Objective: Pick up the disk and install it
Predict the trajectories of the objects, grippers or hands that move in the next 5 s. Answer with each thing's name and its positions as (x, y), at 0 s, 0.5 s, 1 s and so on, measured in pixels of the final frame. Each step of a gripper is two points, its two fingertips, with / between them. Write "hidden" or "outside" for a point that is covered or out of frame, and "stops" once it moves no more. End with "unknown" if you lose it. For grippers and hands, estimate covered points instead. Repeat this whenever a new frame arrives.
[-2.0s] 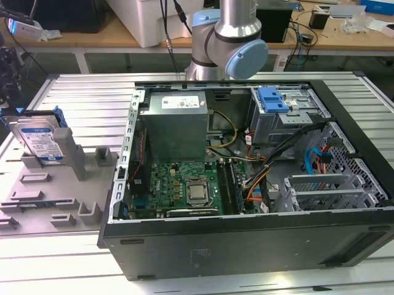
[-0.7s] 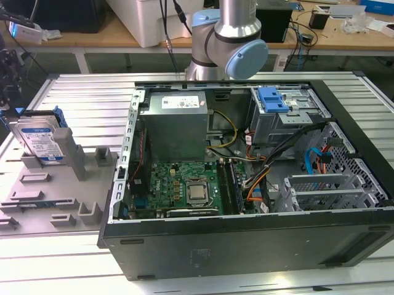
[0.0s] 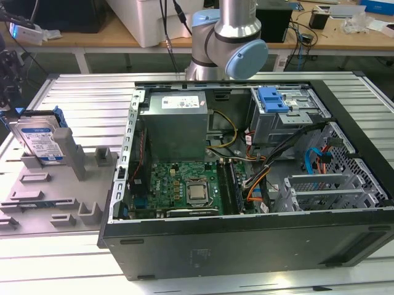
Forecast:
gripper: (19, 109)/(12, 120) (19, 110)/(13, 121) (20, 111)/(13, 122) (20, 113)/(14, 124) (20, 114)/(14, 125) (21, 115)/(15, 126) (21, 116)/(15, 127) (22, 117)/(16, 128) stops

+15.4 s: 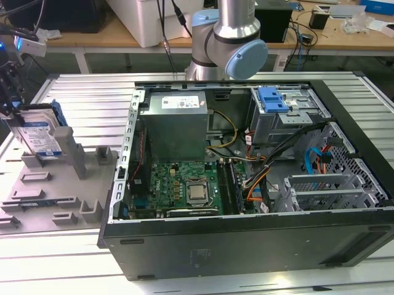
hard disk in blue caddy: (41, 133) (40, 131) (39, 129) (38, 127) (37, 125) (34, 122) (32, 119) (30, 115) (28, 111) (25, 106) (23, 101)
gripper: (21, 119)/(16, 128) (19, 117)/(14, 126) (18, 115)/(13, 124) (17, 113)/(12, 122) (15, 111)/(10, 119) (14, 108)/(8, 117) (11, 104)/(5, 113) (8, 100)/(2, 109) (6, 96)/outside (1, 88)/outside outside

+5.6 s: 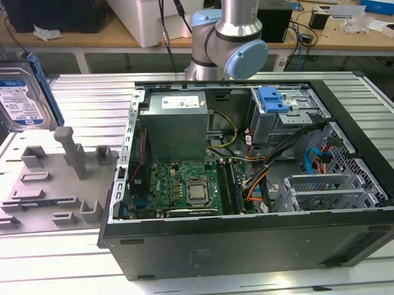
hard disk in blue caddy: (20, 96) (16, 91) (14, 86) (10, 81) (8, 77) (5, 72) (3, 68) (1, 66) (1, 66) (2, 66) (5, 66)

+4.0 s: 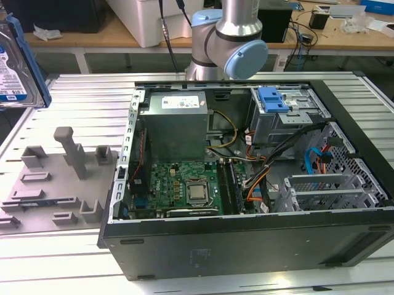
hard disk in blue caddy: (1, 66) (2, 66) (5, 66) (9, 65) (13, 65) (18, 65) (23, 65) (28, 65) (33, 65) (42, 65) (53, 65)
gripper: outside outside outside outside outside outside outside (3, 44)/outside (9, 43)/(1, 51) (18, 43)/(10, 50) (28, 43)/(21, 50)

